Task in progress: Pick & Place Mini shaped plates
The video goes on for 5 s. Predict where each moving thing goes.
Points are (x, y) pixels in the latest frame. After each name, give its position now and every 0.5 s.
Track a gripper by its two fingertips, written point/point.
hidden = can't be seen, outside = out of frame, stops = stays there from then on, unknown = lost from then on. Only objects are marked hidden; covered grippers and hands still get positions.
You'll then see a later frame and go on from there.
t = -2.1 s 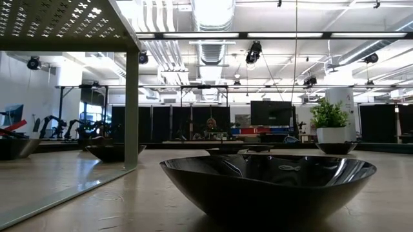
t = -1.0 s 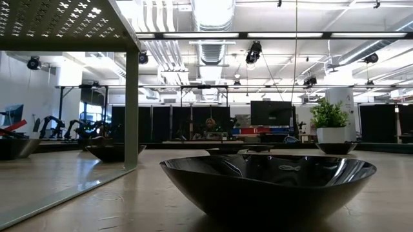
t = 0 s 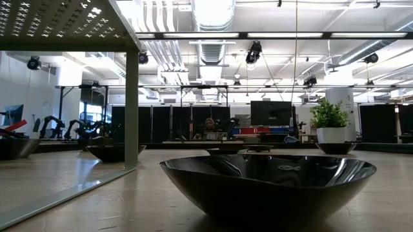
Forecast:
small black angular plate: (225, 152) (225, 152) (225, 152) (225, 152) (225, 152) (225, 152) (225, 152) (225, 152) (218, 130) (206, 92) (195, 55)
robot's right gripper: outside outside outside (247, 54)/(244, 59) (238, 117)/(238, 119) (229, 138)/(231, 140) (231, 143)/(233, 144) (231, 150)/(233, 151) (232, 151)/(232, 151) (219, 107)/(219, 107) (204, 48)/(204, 48)

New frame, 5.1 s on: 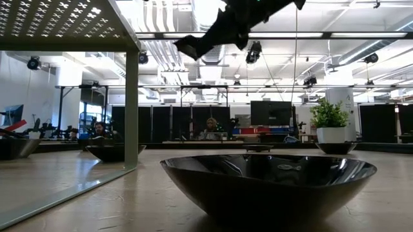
small black angular plate: (192, 47) (188, 40) (185, 34) (183, 31) (183, 32) (183, 33) (183, 33) (184, 33) (183, 17) hidden hidden
robot's left gripper: outside (163, 2)/(165, 1) (171, 15)/(174, 15) (173, 19)/(175, 19) (174, 19)/(174, 19) (174, 19)/(174, 19) (174, 19)/(174, 19) (174, 19)/(174, 19) (172, 5)/(172, 5) outside outside
robot's right gripper: (200, 44)/(200, 44) (195, 33)/(195, 33) (193, 30)/(193, 30) (192, 28)/(192, 28) (192, 28)/(192, 28) (192, 29)/(192, 29) (191, 26)/(194, 31) (196, 10)/(199, 18) outside/(224, 1) outside outside/(239, 1)

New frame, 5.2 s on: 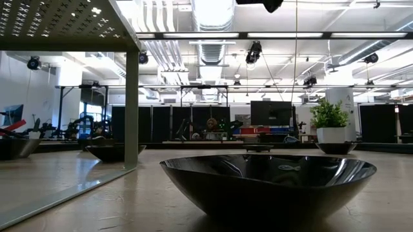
robot's left gripper: outside outside outside outside outside outside (129, 25)/(128, 20) (128, 74)/(129, 72) (113, 116)/(114, 116) (116, 134)/(117, 133) (114, 144)/(115, 143)
robot's right gripper: outside/(239, 1) outside/(239, 1) outside/(239, 1) outside/(239, 2) outside/(239, 2) outside/(239, 2) outside outside stops

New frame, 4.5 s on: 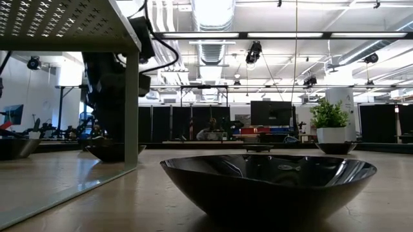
small black curved dish: (116, 153) (116, 153) (117, 153) (130, 136) (132, 119) (121, 79) hidden hidden hidden hidden hidden
robot's left gripper: (116, 134)/(117, 133) (114, 144)/(115, 143) (116, 144)/(116, 144) (125, 121)/(125, 121) (128, 107)/(128, 107) (119, 74)/(119, 74) (85, 33)/(85, 33) outside outside outside outside

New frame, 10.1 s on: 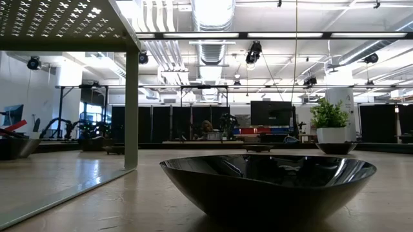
robot's left gripper: outside outside outside outside outside outside outside outside (123, 3)/outside (124, 26)/(130, 24) (99, 55)/(107, 56)

